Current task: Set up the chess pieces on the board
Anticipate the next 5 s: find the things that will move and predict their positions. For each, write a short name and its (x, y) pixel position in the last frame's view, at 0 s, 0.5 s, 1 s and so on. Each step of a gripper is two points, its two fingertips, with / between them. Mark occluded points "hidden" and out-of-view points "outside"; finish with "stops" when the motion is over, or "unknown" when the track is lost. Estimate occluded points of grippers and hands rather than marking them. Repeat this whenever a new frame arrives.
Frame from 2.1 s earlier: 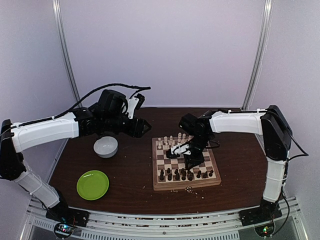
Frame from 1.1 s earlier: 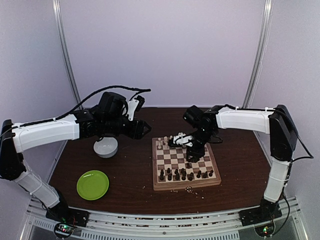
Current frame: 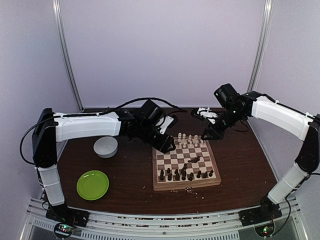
dark chess pawn: (185, 166) (185, 166) (185, 167) (185, 167) (185, 167) (183, 167) (181, 167) stops
robot's left gripper: (167, 144)/(175, 149) (178, 155)/(186, 160) (179, 161)/(188, 166) (181, 164)/(188, 168) (184, 166)/(188, 168) (185, 166)/(186, 167) (182, 162)/(184, 162) (181, 153)/(182, 153) (179, 144)/(180, 144) (175, 147)/(176, 148) (171, 157)/(172, 158)
robot's right gripper: (202, 138)/(204, 133) (209, 137)/(212, 133) (209, 137)/(212, 132) (209, 136)/(212, 132) (209, 137)/(212, 132) (210, 137)/(212, 132) (210, 137)/(212, 132) (208, 139)/(210, 134) (208, 137)/(210, 132) (207, 136)/(209, 132) (205, 138)/(207, 134)

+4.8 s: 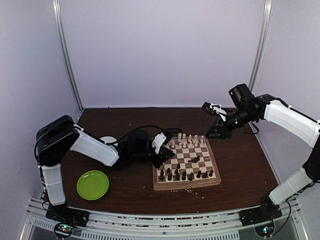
dark chess pawn: (178, 166) (178, 166) (178, 166) (178, 166) (178, 166) (178, 166) (179, 166) (180, 166) (182, 166) (183, 169) (183, 171)
robot's left gripper: (173, 153)/(174, 154) (170, 159)/(170, 160) (166, 157)/(169, 161) (164, 152)/(168, 158) (141, 110)/(152, 115) (112, 85)/(124, 86) (108, 100)/(119, 102) stops
robot's right gripper: (206, 137)/(208, 132) (203, 140)/(205, 136) (201, 143)/(203, 138) (200, 144)/(202, 139) (188, 153)/(189, 148) (182, 165)/(182, 159) (180, 167)/(180, 162) (179, 167)/(179, 164) (183, 167)/(183, 165) (183, 170)/(184, 168) (184, 173)/(184, 170)

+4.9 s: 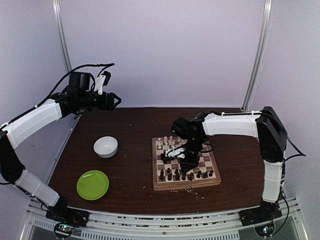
dark chess pawn: (165, 161) (165, 161) (165, 161) (165, 161) (165, 161) (176, 165) (190, 169) stops
robot's right gripper: (184, 173)/(184, 170) (182, 169)/(182, 163) (169, 158)/(169, 152) (165, 162)/(166, 156) (164, 161)/(165, 159) (185, 155)/(185, 153) (190, 167)/(190, 166) (189, 170)/(189, 168) (189, 171)/(190, 167) (192, 157)/(194, 151) (195, 158)/(197, 153)

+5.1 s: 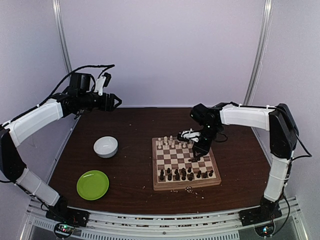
dark chess pawn: (198, 158) (199, 158) (199, 158) (199, 159) (200, 160) (200, 163) (198, 168) stops
robot's left gripper: (111, 100)/(121, 102) (111, 101)/(122, 102) (112, 101)/(122, 103) (112, 102)/(122, 103) (112, 102)/(122, 103) (112, 102)/(122, 103) (112, 102)/(122, 103) (112, 102)/(122, 103) (112, 102)/(122, 103) (113, 102)/(123, 104) (137, 112)/(147, 117)
robot's right gripper: (196, 157)/(197, 152) (198, 158)/(200, 153) (200, 158)/(201, 154) (201, 161)/(202, 156) (202, 160)/(203, 158) (199, 166)/(199, 165) (197, 171)/(198, 169) (197, 171)/(198, 168) (196, 170)/(197, 168) (198, 165)/(199, 159) (201, 151)/(203, 146)

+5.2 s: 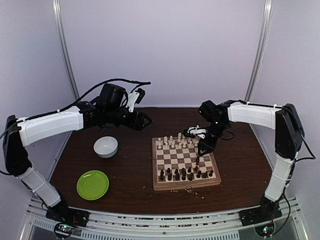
dark chess pawn: (197, 163) (197, 162) (197, 154) (196, 143) (194, 137) hidden hidden (199, 130) hidden hidden hidden
dark chess pawn: (198, 160) (198, 160) (197, 151) (196, 139) (194, 132) (194, 127) (194, 127) (196, 126) (197, 125) stops
robot's left gripper: (140, 117)/(151, 122) (144, 118)/(155, 121) (148, 121)/(159, 125) (170, 130)/(181, 132) (186, 134)/(196, 135) (191, 134)/(200, 134) (195, 134)/(199, 133) (198, 131)/(199, 131) (194, 133)/(201, 133) (198, 130)/(205, 129) (202, 127)/(203, 127)
robot's right gripper: (199, 155)/(201, 150) (198, 158)/(199, 154) (198, 157)/(198, 155) (197, 137)/(198, 136) (195, 129)/(196, 129) (194, 125)/(196, 124) (194, 125)/(195, 125) (195, 124)/(196, 124) (199, 120)/(200, 120) stops

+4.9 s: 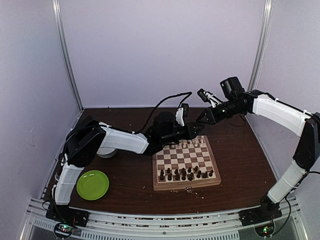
dark chess pawn: hidden hidden hidden hidden hidden hidden hidden (129, 198) (132, 203) (141, 204) (146, 202)
dark chess pawn: (197, 123) (200, 121) (202, 150) (203, 167) (204, 169) stops
robot's left gripper: (202, 127)/(203, 127) (200, 131)/(202, 131) (169, 118)/(171, 118) (155, 129)/(157, 130) (153, 132)/(155, 132) (150, 137)/(152, 138) (140, 174)/(142, 174) (126, 200)/(128, 200) (123, 196)/(129, 196) (126, 180)/(133, 185) (137, 187)/(149, 190)
robot's right gripper: (198, 121)/(199, 120) (202, 119)/(203, 118) (206, 144)/(207, 143) (205, 166)/(205, 165) (203, 169)/(204, 168) (202, 171)/(203, 166) (205, 157)/(207, 152) (206, 157)/(207, 152) (205, 158)/(206, 153) (205, 159)/(206, 154) (204, 160)/(205, 155)

